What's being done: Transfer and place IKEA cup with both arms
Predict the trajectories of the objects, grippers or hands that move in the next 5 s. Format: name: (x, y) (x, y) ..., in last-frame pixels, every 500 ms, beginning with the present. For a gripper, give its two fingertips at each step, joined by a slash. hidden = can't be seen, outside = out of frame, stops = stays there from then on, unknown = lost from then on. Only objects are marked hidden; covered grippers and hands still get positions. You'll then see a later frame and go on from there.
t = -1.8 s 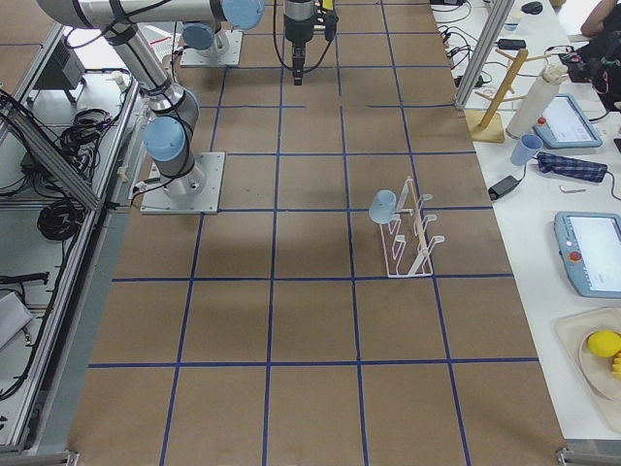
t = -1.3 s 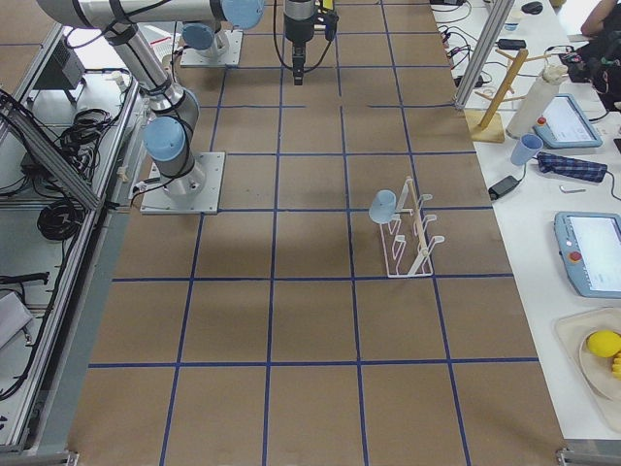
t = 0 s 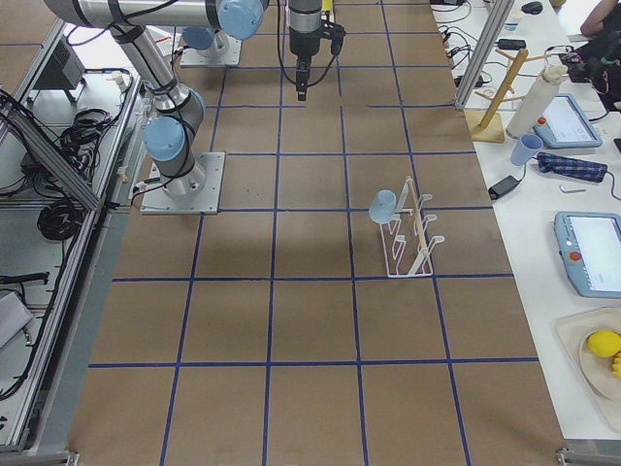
light blue cup: (382, 207) (382, 207) (382, 207) (382, 207) (382, 207) (382, 207) (383, 206) (383, 206) (383, 203) (383, 195) (381, 182)
robot's right gripper: (305, 82)/(302, 101) (321, 106)/(320, 128) (344, 139)/(345, 164) (364, 166)/(369, 190) (372, 180)/(379, 204) (377, 189)/(383, 212) (380, 191)/(387, 215) (381, 193)/(388, 215) (383, 196)/(388, 212) (388, 193)/(393, 209) (380, 172)/(386, 189)

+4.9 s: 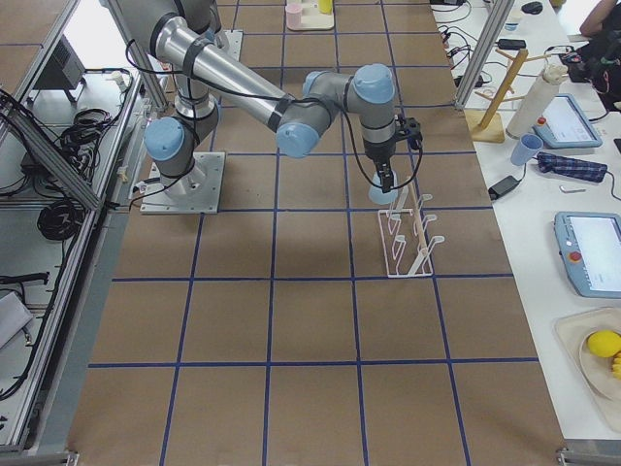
light blue cup: (383, 188) (367, 145) (353, 101) (345, 56) (337, 11) hidden hidden hidden hidden hidden hidden
robot's left gripper: outside outside outside outside outside (327, 1)/outside (328, 3)/outside (330, 1)/outside outside outside outside
robot's right gripper: (382, 177)/(387, 193) (365, 136)/(371, 151) (349, 86)/(353, 102) (337, 27)/(338, 47) outside/(332, 6) outside stops

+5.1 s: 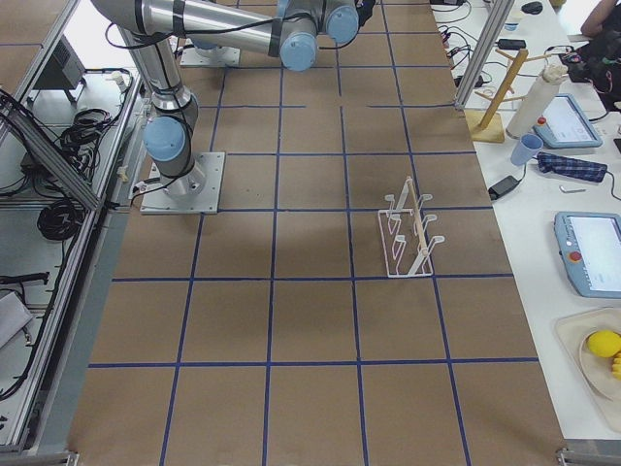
robot's left gripper: outside outside outside outside outside outside (332, 3)/(332, 3) (331, 8)/(331, 9) stops
robot's right gripper: outside outside (372, 2)/(354, 29) (353, 38)/(337, 65) (329, 62)/(316, 85) (319, 71)/(311, 89) stops

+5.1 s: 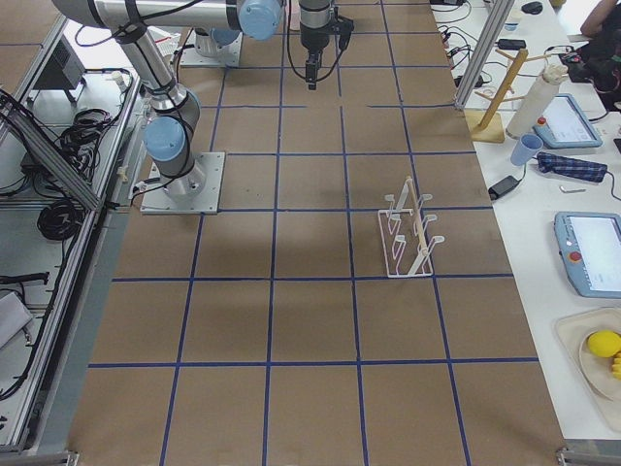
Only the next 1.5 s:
robot's left gripper: (331, 4)/(331, 9) outside outside outside

